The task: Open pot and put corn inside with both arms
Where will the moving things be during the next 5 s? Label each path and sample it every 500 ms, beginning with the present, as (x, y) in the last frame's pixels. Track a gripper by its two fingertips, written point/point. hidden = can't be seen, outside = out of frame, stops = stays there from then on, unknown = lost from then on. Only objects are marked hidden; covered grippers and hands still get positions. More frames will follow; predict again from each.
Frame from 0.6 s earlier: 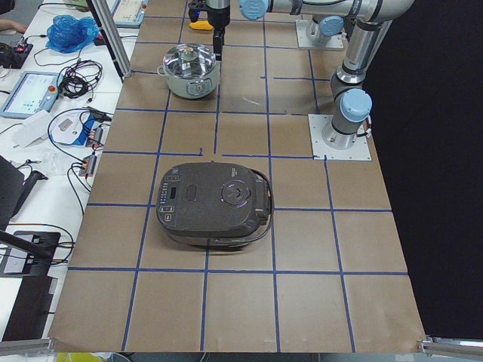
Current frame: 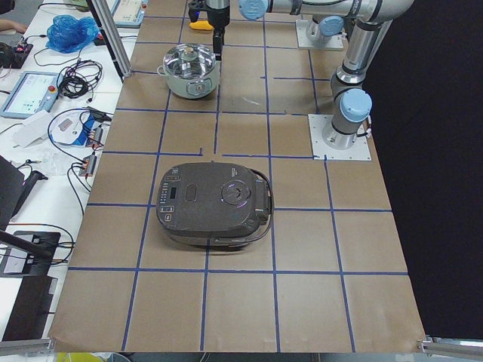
glass pot lid: (189, 60) (189, 60) (189, 60) (189, 60) (189, 60) (189, 60) (189, 59) (189, 56) (188, 53) (177, 80) (178, 99)
left gripper: (218, 60)/(218, 54) (208, 59)/(208, 53) (198, 56)/(199, 51) (192, 53)/(192, 48) (188, 53)/(189, 48) (187, 56)/(187, 50) (185, 56)/(186, 51) (185, 52)/(186, 47) (184, 48)/(185, 44) (172, 76)/(173, 71) (172, 94)/(173, 90)
right gripper: outside outside outside outside outside outside outside outside outside (195, 36)/(195, 32) (194, 46)/(194, 42)

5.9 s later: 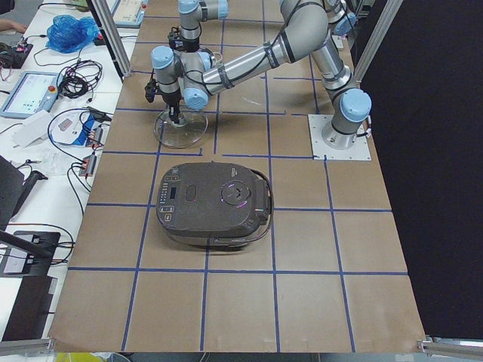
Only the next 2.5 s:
left gripper: (176, 124)/(177, 119) (181, 108)/(182, 102) (187, 93)/(187, 85) (195, 78)/(195, 71) (204, 63)/(205, 57) (206, 63)/(206, 57)

